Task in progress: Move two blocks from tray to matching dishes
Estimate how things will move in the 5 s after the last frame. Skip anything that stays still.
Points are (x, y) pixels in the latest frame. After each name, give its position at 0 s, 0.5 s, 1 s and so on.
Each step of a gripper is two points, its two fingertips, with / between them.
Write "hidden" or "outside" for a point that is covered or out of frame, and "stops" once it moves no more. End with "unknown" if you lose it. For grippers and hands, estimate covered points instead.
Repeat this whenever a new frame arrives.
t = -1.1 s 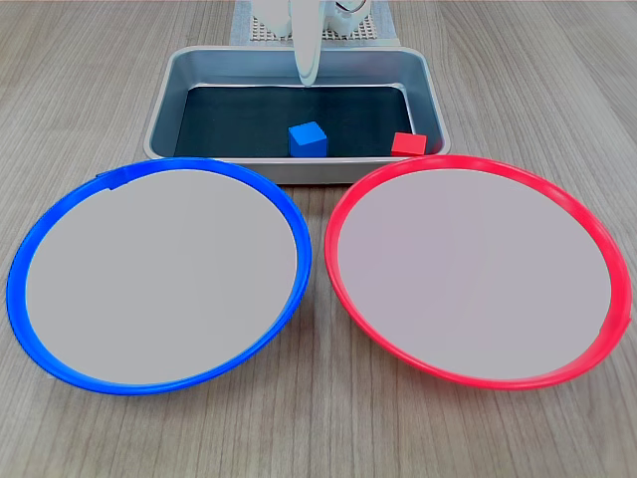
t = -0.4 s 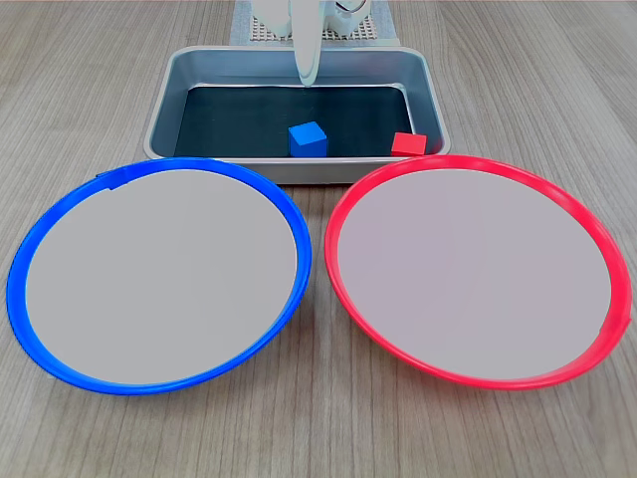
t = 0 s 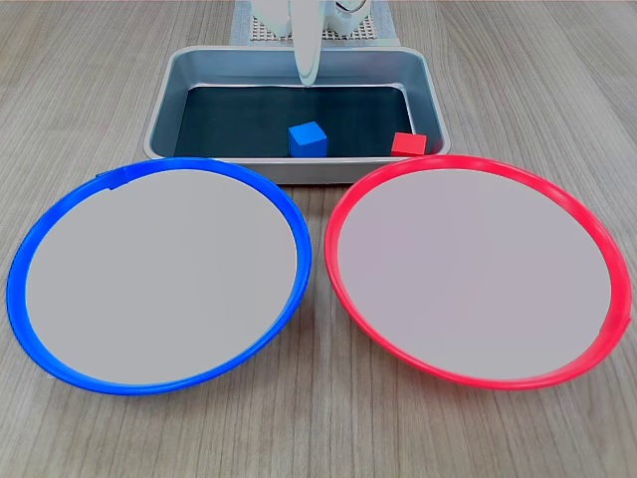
blue cube: (308, 141) (308, 141) (308, 141) (302, 134) (235, 241) (181, 325) (178, 319) (174, 313) stops
white robot gripper: (308, 85)/(307, 79) (309, 66)/(308, 70) (320, 125)/(283, 109) (315, 151)/(290, 125) (252, 208)/(238, 175) (216, 244)/(212, 208) (289, 200)/(286, 173) (361, 155)/(360, 138) (402, 138)/(403, 122) (397, 162)/(401, 134) (402, 161)/(403, 135)

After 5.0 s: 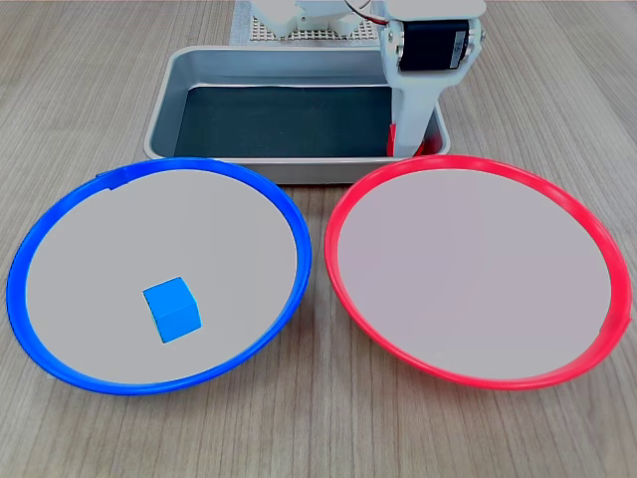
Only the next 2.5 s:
red cube: (405, 142) (496, 136) (445, 319) (438, 306) stops
white robot gripper: (402, 161)/(403, 135) (507, 157)/(480, 125) (511, 195)/(463, 183) outside (316, 81)/(316, 86) (316, 80)/(316, 85)

